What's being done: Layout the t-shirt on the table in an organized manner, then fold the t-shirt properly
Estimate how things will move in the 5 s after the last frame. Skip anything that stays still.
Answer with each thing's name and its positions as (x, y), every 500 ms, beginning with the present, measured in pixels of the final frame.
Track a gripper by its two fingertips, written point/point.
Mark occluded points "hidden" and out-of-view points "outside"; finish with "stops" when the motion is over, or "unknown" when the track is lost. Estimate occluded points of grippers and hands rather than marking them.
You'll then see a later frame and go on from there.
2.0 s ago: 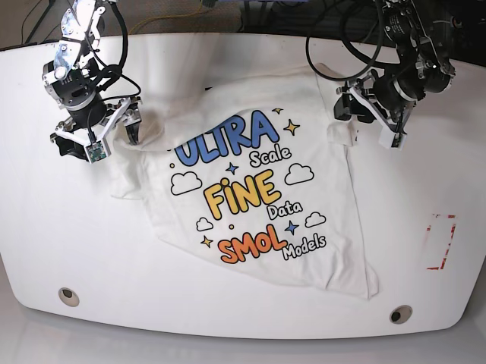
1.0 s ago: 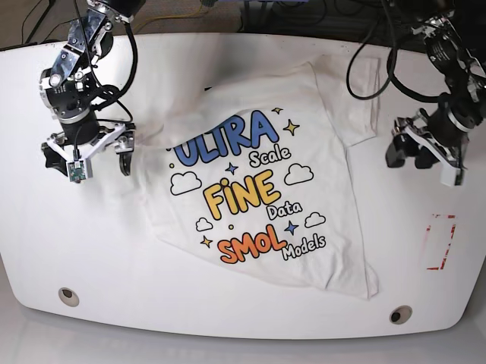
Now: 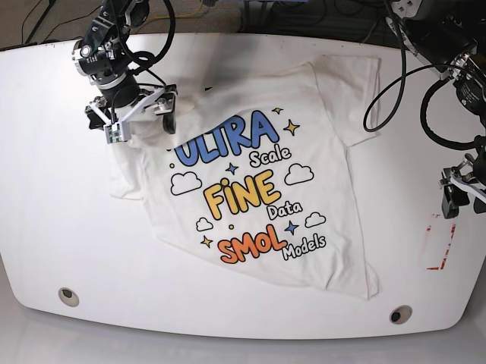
white printed t-shirt: (257, 171) (257, 171) (257, 171) (257, 171) (257, 171) (254, 170) (249, 166) (243, 163) (238, 157) (234, 152) (233, 151)
robot's left gripper: (477, 217)/(451, 222) outside/(460, 228) outside/(460, 228) outside/(460, 227) outside/(462, 227) (484, 222)/(460, 229) (460, 239)/(437, 245) (422, 233)/(402, 240) (380, 232)/(359, 240) (355, 235)/(337, 245) (342, 238)/(324, 248)
robot's right gripper: (172, 134)/(130, 139) (165, 119)/(127, 118) (174, 105)/(140, 102) (185, 118)/(152, 115) (187, 130)/(157, 126) (182, 135)/(171, 133) (171, 129)/(170, 129) (156, 128)/(155, 128) (151, 123)/(150, 124) (154, 120)/(152, 120) (152, 119)/(151, 119)

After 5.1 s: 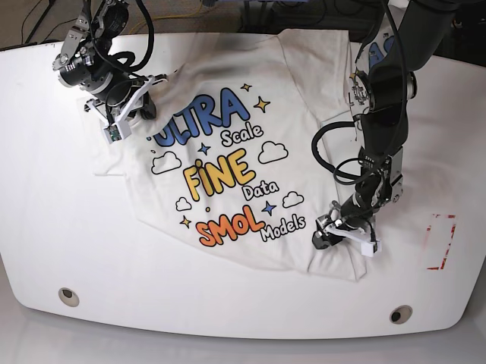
white printed t-shirt: (233, 151) (234, 151) (245, 154) (257, 206) (244, 277) (239, 328) (238, 339) (232, 237) (245, 155) (254, 140) (267, 133)
robot's left gripper: (339, 238)/(322, 247) (331, 235)/(330, 236) (359, 235)/(358, 235) (415, 278)/(414, 278) (432, 352)/(430, 353) outside outside (411, 286)/(409, 286) (402, 182)/(401, 182) (409, 142)/(408, 142) (415, 135)/(413, 135)
robot's right gripper: (152, 119)/(150, 119) (151, 122)/(150, 122) (137, 141)/(136, 141) (109, 191)/(108, 192) (85, 274)/(83, 274) outside (32, 361)/(31, 361) (65, 226)/(63, 226) (103, 141)/(102, 141) (107, 116)/(105, 117) (123, 103)/(99, 111)

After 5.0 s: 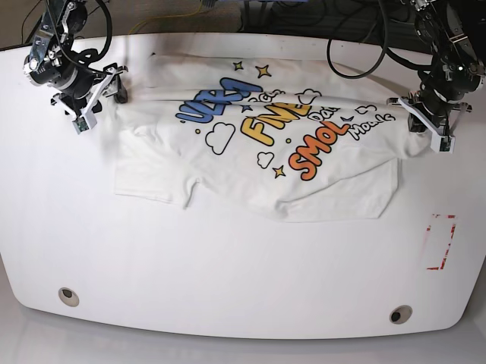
robot's left gripper: (415, 135)/(413, 135) (427, 127)/(402, 126) (433, 125)/(406, 123) (460, 127)/(433, 125) outside/(467, 155) outside/(463, 202) (469, 212)/(442, 214) (439, 207)/(415, 210) (407, 204)/(385, 208) (388, 213)/(366, 216) (376, 212)/(362, 214)
robot's right gripper: (123, 103)/(99, 111) (137, 96)/(98, 111) (116, 100)/(76, 109) (119, 126)/(80, 131) (133, 126)/(97, 128) (154, 130)/(119, 132) (153, 134)/(135, 135) (148, 130)/(146, 131) (144, 132)/(142, 132) stops

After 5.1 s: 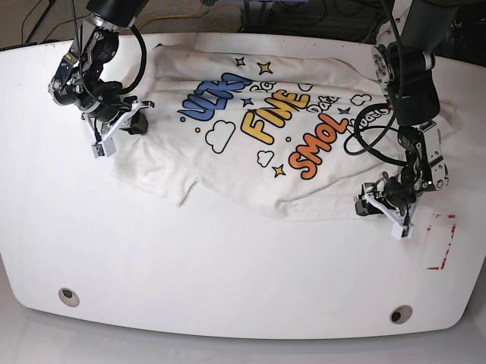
white printed t-shirt: (268, 130) (267, 130) (267, 133) (264, 175) (256, 241) (263, 291) (273, 337) (256, 282) (235, 199) (238, 180) (239, 174)
robot's left gripper: (376, 211)/(361, 213) (369, 209)/(368, 209) (379, 205)/(378, 205) (407, 237)/(406, 237) (439, 326)/(438, 326) outside outside (425, 305)/(424, 305) (401, 191)/(400, 190) (401, 154)/(400, 154) (406, 151)/(405, 150)
robot's right gripper: (143, 134)/(141, 134) (142, 134)/(140, 134) (132, 151)/(130, 151) (116, 174)/(113, 174) (91, 264)/(88, 265) outside outside (57, 244)/(55, 245) (100, 146)/(98, 147) (107, 125)/(105, 126) (114, 106)/(112, 107)

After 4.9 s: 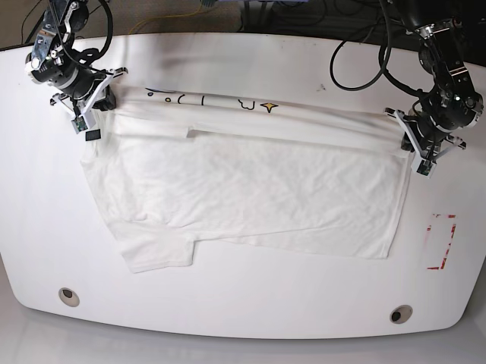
white printed t-shirt: (238, 175) (240, 171) (240, 167) (241, 164) stops
robot's left gripper: (406, 153)/(406, 153) (405, 141)/(405, 141) (408, 143)/(408, 143) (411, 139)/(403, 135) (428, 150)/(404, 139) (444, 180)/(416, 168) (426, 188)/(403, 179) (403, 161)/(402, 161) (394, 141)/(394, 141) (399, 153)/(398, 153) (426, 153)/(404, 147)
robot's right gripper: (111, 110)/(109, 111) (118, 97)/(116, 98) (121, 86)/(119, 87) (123, 82)/(116, 84) (135, 73)/(104, 82) (113, 77)/(81, 85) (112, 104)/(89, 109) (129, 113)/(126, 114) (141, 102)/(138, 103) (141, 108)/(130, 111) (115, 89)/(85, 91)

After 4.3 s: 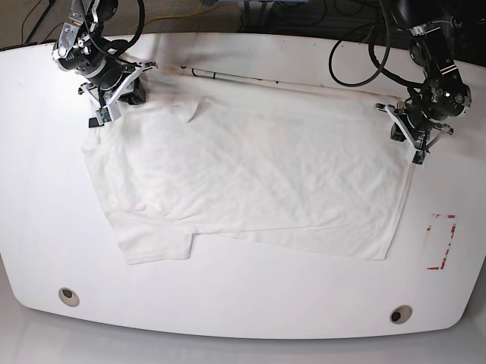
white printed t-shirt: (241, 162) (241, 162) (241, 162) (241, 161) (241, 161) (241, 160) (240, 159) (242, 152) (244, 140) (245, 135) (246, 133)
robot's left gripper: (395, 144)/(395, 144) (408, 154)/(397, 150) (440, 143)/(416, 138) (446, 142)/(423, 138) (438, 130)/(415, 127) (422, 127)/(400, 122) (410, 126)/(408, 125) (411, 110)/(410, 110) (411, 84)/(409, 83) (411, 76)/(407, 75) (429, 81)/(405, 73)
robot's right gripper: (141, 104)/(138, 105) (119, 101)/(89, 105) (120, 76)/(91, 77) (111, 81)/(103, 81) (111, 81)/(106, 81) (111, 81)/(106, 81) (110, 80)/(106, 80) (109, 77)/(104, 77) (98, 69)/(93, 70) (97, 69)/(92, 70) (106, 67)/(82, 71)

